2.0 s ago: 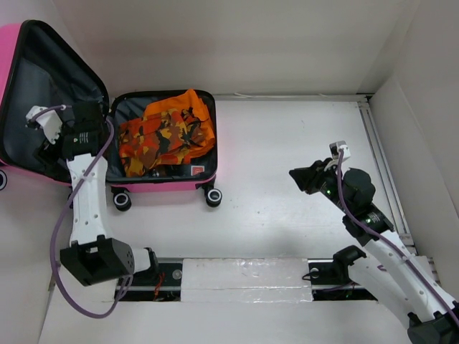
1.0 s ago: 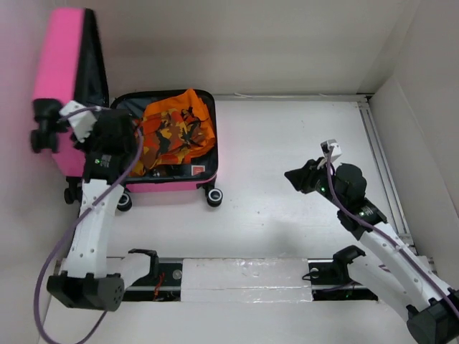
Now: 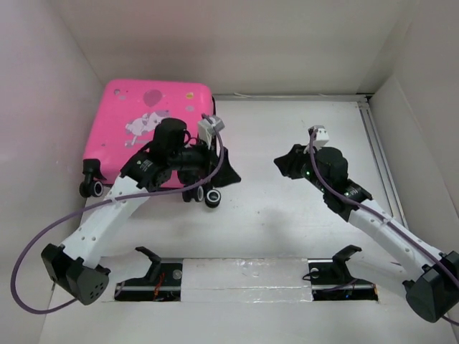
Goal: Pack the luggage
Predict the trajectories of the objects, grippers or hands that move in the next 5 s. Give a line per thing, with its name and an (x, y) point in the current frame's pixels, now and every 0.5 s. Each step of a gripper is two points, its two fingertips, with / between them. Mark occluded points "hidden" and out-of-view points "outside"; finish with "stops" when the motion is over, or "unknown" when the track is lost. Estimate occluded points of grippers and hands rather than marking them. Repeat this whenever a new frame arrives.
pink hard-shell suitcase: (150, 140) (152, 140) (156, 140) (182, 148) (217, 158) (225, 155) (223, 145) (222, 138) (222, 138) (225, 139) (231, 139)
robot's left gripper: (224, 164)/(241, 178) (133, 83)/(138, 80) (87, 107)/(91, 104) (113, 115)/(115, 113) (167, 139)/(171, 136) (159, 150)/(163, 145) (163, 167)/(167, 163) (148, 139)/(157, 127) (141, 91)/(151, 77) (153, 121)/(161, 111) (164, 159)/(168, 154)
robot's right gripper: (275, 159)/(281, 158) (271, 160)/(271, 160) (258, 162)/(258, 162) (263, 152)/(263, 152) (291, 149)/(291, 149) (284, 145)/(284, 145) (237, 81)/(239, 81) (273, 153)/(273, 153) (279, 169)/(279, 169) (276, 153)/(276, 153) (290, 124)/(290, 124)

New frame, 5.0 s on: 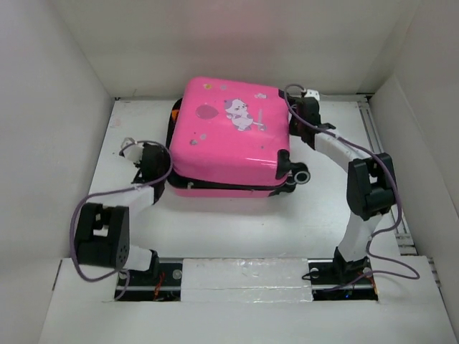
pink hard-shell suitcase: (231, 139) (232, 148) (233, 148) (234, 148) (231, 144) (229, 141) (225, 142) (218, 143) stops
robot's left gripper: (162, 156)/(166, 150) (177, 197)/(192, 186) (164, 144)/(181, 124) (148, 123)/(160, 104) (151, 139)/(161, 122) (153, 163)/(165, 148) (182, 99)/(201, 91) (272, 210)/(289, 220) (220, 230)/(236, 226) (202, 192)/(218, 185) (182, 118)/(191, 110)
robot's right gripper: (289, 128)/(289, 128) (262, 89)/(266, 89) (281, 110)/(281, 110) (301, 167)/(301, 167) (289, 142)/(289, 142) (290, 125)/(290, 125) (283, 144)/(283, 144) (276, 156)/(276, 156) (278, 174)/(286, 173) (272, 180)/(279, 178) (282, 173)/(282, 173)

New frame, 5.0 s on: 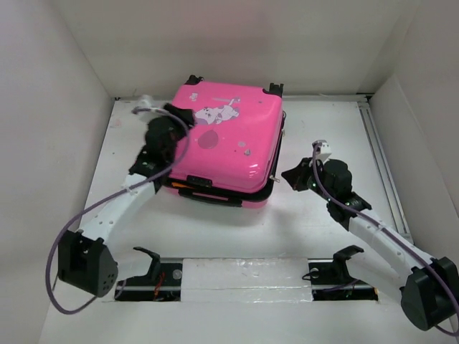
robot's left gripper: (181, 118)/(190, 110) (138, 127)/(143, 117) (154, 142)/(158, 133) (156, 125)/(162, 117) (131, 131)/(132, 129) (157, 143)/(158, 142) (189, 128)/(190, 127) (128, 119)/(129, 117) (157, 150)/(158, 149) (158, 146)/(159, 145) (178, 134)/(179, 133)
robot's right gripper: (282, 173)/(282, 173) (280, 158)/(280, 158) (271, 157)/(271, 157) (270, 157)/(270, 157) (271, 156)/(271, 156) (271, 154)/(271, 154) (270, 151)/(270, 151) (270, 159)/(270, 159) (269, 162)/(275, 162) (269, 155)/(274, 156) (265, 157)/(271, 158)

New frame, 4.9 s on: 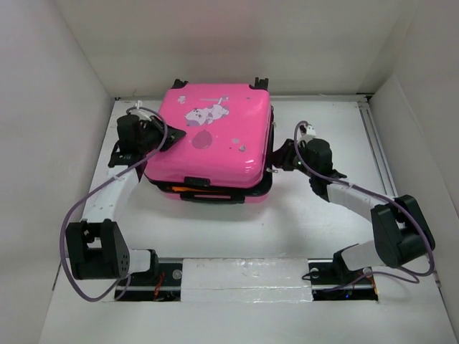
pink hard-shell suitcase: (211, 141) (209, 142) (209, 142) (210, 142) (215, 140) (219, 140) (227, 141) (237, 143) stops
robot's left gripper: (181, 133)/(182, 132) (137, 147)/(150, 128) (144, 156)/(157, 138) (146, 155)/(159, 137) (153, 152)/(168, 134) (159, 156)/(173, 138) (171, 170)/(186, 153) (186, 173)/(199, 158) (161, 166)/(173, 150) (178, 182)/(182, 170) (188, 174)/(188, 168)
robot's right gripper: (266, 156)/(271, 156) (265, 162)/(274, 163) (265, 163)/(275, 164) (263, 163)/(273, 164) (266, 161)/(275, 163) (274, 155)/(281, 157) (289, 149)/(296, 154) (308, 153)/(314, 162) (316, 148)/(318, 151) (302, 152)/(304, 155) (299, 151)/(299, 151)

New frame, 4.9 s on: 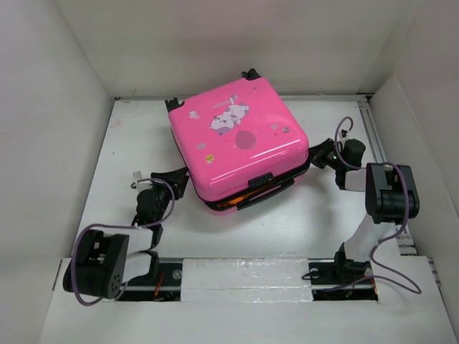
pink hard-shell suitcase: (237, 143) (237, 140) (234, 137) (228, 137) (217, 143) (226, 136) (235, 129) (235, 129) (231, 128) (216, 125) (210, 124)
robot's left gripper: (187, 175)/(187, 168) (187, 170)/(187, 165) (186, 170)/(186, 166) (171, 161)/(174, 155) (154, 168)/(166, 157) (205, 136)/(220, 133) (231, 103)/(247, 102) (289, 183)/(291, 184) (262, 197)/(265, 198) (226, 205)/(242, 201) (218, 190)/(229, 182)
robot's right gripper: (299, 151)/(300, 151) (295, 151)/(295, 151) (292, 151)/(292, 151) (280, 159)/(280, 159) (268, 174)/(268, 174) (258, 185)/(259, 185) (264, 187)/(265, 187) (309, 160)/(309, 160) (298, 148)/(298, 148) (257, 181)/(257, 181) (282, 153)/(286, 153)

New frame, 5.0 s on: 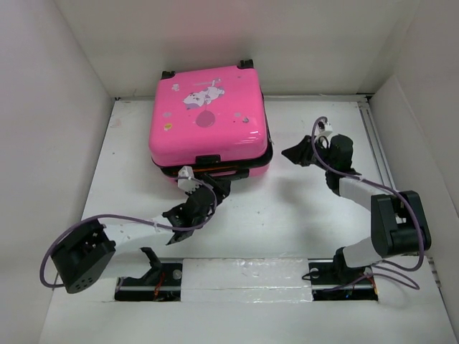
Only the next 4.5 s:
robot's left gripper: (218, 188)/(228, 180) (220, 181)/(227, 173) (224, 176)/(225, 175) (219, 179)/(220, 177) (206, 188)/(208, 186) (223, 179)/(225, 178) (227, 183)/(228, 182) (255, 171)/(257, 170) (255, 168)/(257, 167) (251, 169)/(257, 167)
robot's right gripper: (282, 151)/(286, 151) (281, 144)/(284, 144) (273, 139)/(276, 136) (271, 141)/(272, 139) (272, 142)/(272, 142) (271, 143)/(271, 144) (271, 144)/(271, 144) (272, 149)/(272, 149) (273, 161)/(273, 161) (254, 173)/(254, 173)

